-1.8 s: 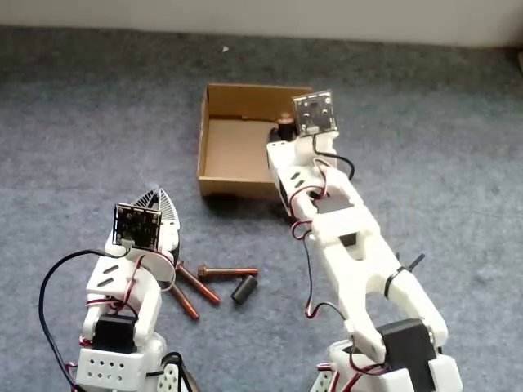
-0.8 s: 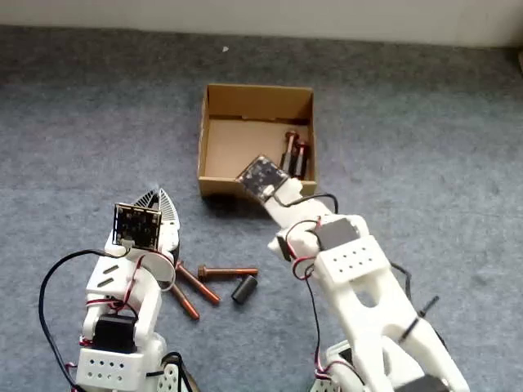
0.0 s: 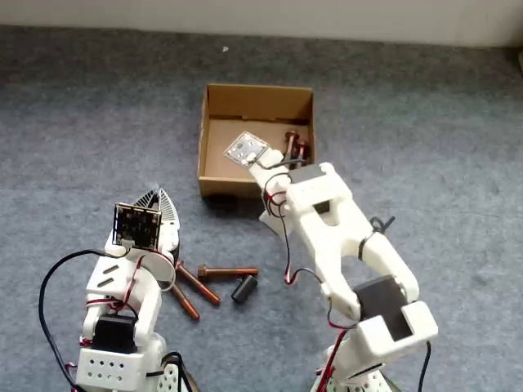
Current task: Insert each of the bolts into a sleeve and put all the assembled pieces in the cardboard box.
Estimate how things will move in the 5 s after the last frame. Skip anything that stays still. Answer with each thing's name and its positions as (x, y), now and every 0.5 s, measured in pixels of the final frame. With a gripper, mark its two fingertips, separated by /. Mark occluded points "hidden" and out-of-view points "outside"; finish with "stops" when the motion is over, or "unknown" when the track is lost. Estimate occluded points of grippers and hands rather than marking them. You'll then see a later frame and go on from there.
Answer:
copper bolt: (181, 297) (181, 297) (181, 297) (181, 297) (181, 297) (181, 297) (181, 297) (181, 297) (170, 302) (175, 303) (184, 267)
copper bolt: (197, 283) (197, 283) (197, 283) (197, 283) (197, 283) (197, 283) (197, 283) (197, 283) (199, 283) (203, 282) (202, 268)
copper bolt: (228, 272) (228, 272) (228, 272) (228, 272) (228, 272) (228, 272) (228, 272) (228, 272) (228, 270) (229, 268) (231, 258)
left gripper: (154, 190)/(162, 189) (154, 190)/(162, 189) (154, 190)/(162, 189) (152, 211)/(162, 211) (149, 232)/(162, 232) (148, 252)/(164, 253) (153, 271)/(173, 273) (154, 283)/(177, 286) (163, 285)/(173, 286) (169, 283)/(180, 284) (178, 251)/(188, 252)
right gripper: (272, 217)/(291, 204) (276, 221)/(293, 209) (280, 225)/(294, 213) (288, 225)/(303, 216) (295, 225)/(311, 218) (301, 225)/(319, 220) (305, 224)/(322, 220) stops

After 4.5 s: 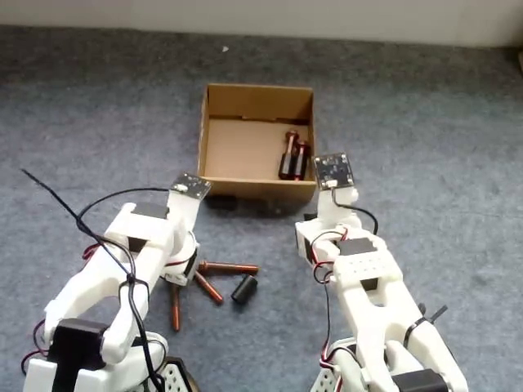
copper bolt: (175, 303) (184, 267) (189, 231) (182, 205) (181, 177) (199, 190) (218, 204) (233, 213) (245, 219) (257, 225) (266, 204)
copper bolt: (203, 282) (202, 268) (201, 262) stops
copper bolt: (229, 268) (231, 258) stops
black sleeve: (313, 220) (313, 220) (313, 219) (300, 217) (263, 226) (252, 233) (240, 240) (240, 240) (248, 234) (257, 229) (265, 206)
left gripper: (169, 283)/(180, 284) (178, 251)/(188, 252) (184, 217)/(194, 219) (175, 190)/(185, 192) (168, 153)/(186, 152) (185, 165)/(206, 168) (202, 177)/(227, 184) (188, 193)/(213, 200) (153, 211)/(177, 216) (119, 230)/(141, 232) (126, 249)/(146, 250)
right gripper: (306, 224)/(324, 220) (306, 224)/(324, 220) (306, 223)/(324, 219) (288, 220)/(309, 215) (252, 229)/(271, 219) (240, 237)/(259, 224) (229, 244)/(246, 228) (229, 242)/(247, 227) (237, 234)/(256, 221) (245, 225)/(266, 216) (253, 208)/(274, 199)

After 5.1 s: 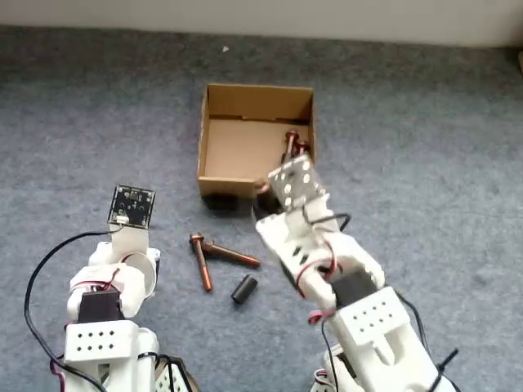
copper bolt: (267, 199) (272, 137) hidden hidden hidden (270, 158) stops
black sleeve: (267, 202) (272, 140) hidden hidden hidden (270, 158) stops
black sleeve: (244, 289) (244, 289) (244, 289) (244, 289) (244, 289) (244, 289) hidden hidden (257, 297) hidden hidden
left gripper: (127, 252)/(147, 254) (128, 253)/(148, 255) (124, 253)/(144, 255) (119, 253)/(139, 254) (114, 253)/(135, 254) (111, 254)/(132, 254) (111, 254)/(132, 254) (111, 254)/(132, 254) (112, 254)/(132, 254) (116, 251)/(137, 252) (135, 241)/(156, 244)
right gripper: (254, 205)/(276, 196) (261, 142)/(281, 136) (257, 160)/(281, 153) (254, 178)/(282, 170) (248, 208)/(278, 200) (233, 275)/(262, 271) (233, 289)/(260, 289) (238, 291)/(259, 291) (253, 286)/(271, 284) (284, 252)/(302, 256) (300, 245)/(317, 252)

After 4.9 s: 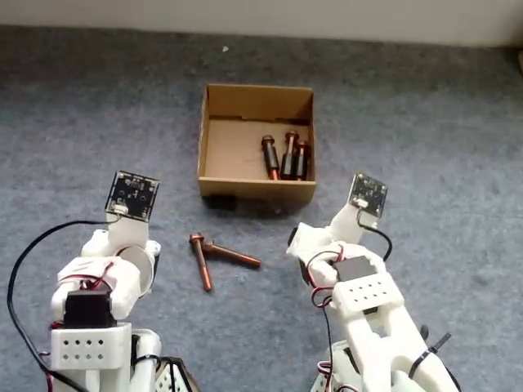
copper bolt: (201, 262) (201, 262) (203, 262) (205, 262) (205, 263) (190, 256) (186, 254) (186, 254) (185, 232) (185, 200) (202, 188)
black sleeve: hidden hidden hidden hidden hidden hidden hidden hidden (288, 238) (259, 241) (247, 239)
left gripper: (127, 240)/(147, 243) (170, 243)/(190, 247) (182, 248)/(202, 253) (192, 248)/(212, 253) (196, 251)/(210, 254) (187, 244)/(197, 247) (184, 243)/(194, 245) (184, 243)/(194, 246) (181, 224)/(191, 226) (181, 196)/(191, 198) (192, 187)/(210, 185)
right gripper: (300, 245)/(317, 252) (301, 245)/(318, 252) (301, 245)/(318, 252) (301, 245)/(318, 252) (301, 245)/(318, 252) (301, 245)/(318, 252) (301, 245)/(318, 252) (295, 247)/(313, 252) (277, 234)/(297, 237) (248, 237)/(268, 232) (235, 238)/(255, 229)

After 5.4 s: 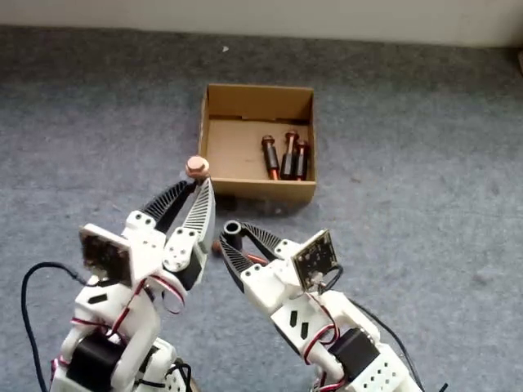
copper bolt: (199, 184) (206, 189) (213, 194) (219, 200) (225, 209) (231, 217) (244, 221) (253, 221) (262, 214) (276, 205) (268, 166)
black sleeve: (233, 234) (233, 233) (232, 232) (232, 231) (231, 229) (230, 228) (243, 228) (253, 225) (262, 218) (276, 209) (267, 167)
left gripper: (190, 182)/(208, 179) (197, 187)/(215, 185) (203, 192)/(221, 191) (209, 197)/(228, 197) (214, 202)/(238, 205) (219, 207)/(248, 212) (176, 210)/(200, 212) (149, 221)/(168, 222) (148, 235)/(164, 238) stops
right gripper: (221, 235)/(243, 224) (221, 234)/(241, 222) (221, 233)/(240, 220) (221, 233)/(239, 218) (221, 232)/(240, 217) (221, 231)/(241, 216) (232, 226)/(252, 213) (240, 220)/(262, 210) (250, 212)/(272, 204) (263, 203)/(286, 196) (254, 164)/(276, 159)

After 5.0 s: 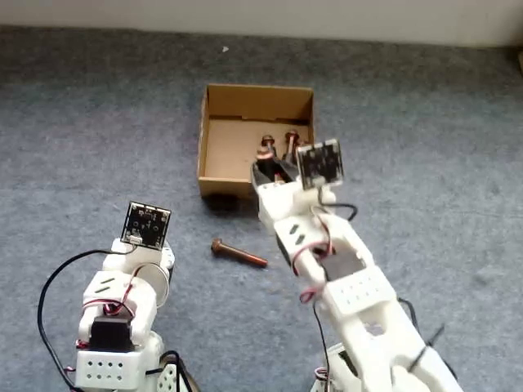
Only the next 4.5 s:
copper bolt: (268, 166) (255, 168) (242, 170) hidden hidden hidden hidden hidden hidden hidden
black sleeve: (267, 167) (255, 169) (242, 171) hidden hidden hidden hidden hidden hidden hidden
left gripper: (150, 235)/(165, 238) (150, 235)/(165, 238) (150, 235)/(165, 238) (140, 235)/(156, 238) (119, 238)/(136, 238) stops
right gripper: (254, 164)/(276, 159) (254, 149)/(282, 143) (254, 133)/(288, 127) (253, 217)/(278, 201) (221, 241)/(241, 222) (214, 218)/(231, 201) (215, 212)/(228, 197) (224, 217)/(234, 204) (258, 250)/(270, 237) (283, 268)/(296, 256)

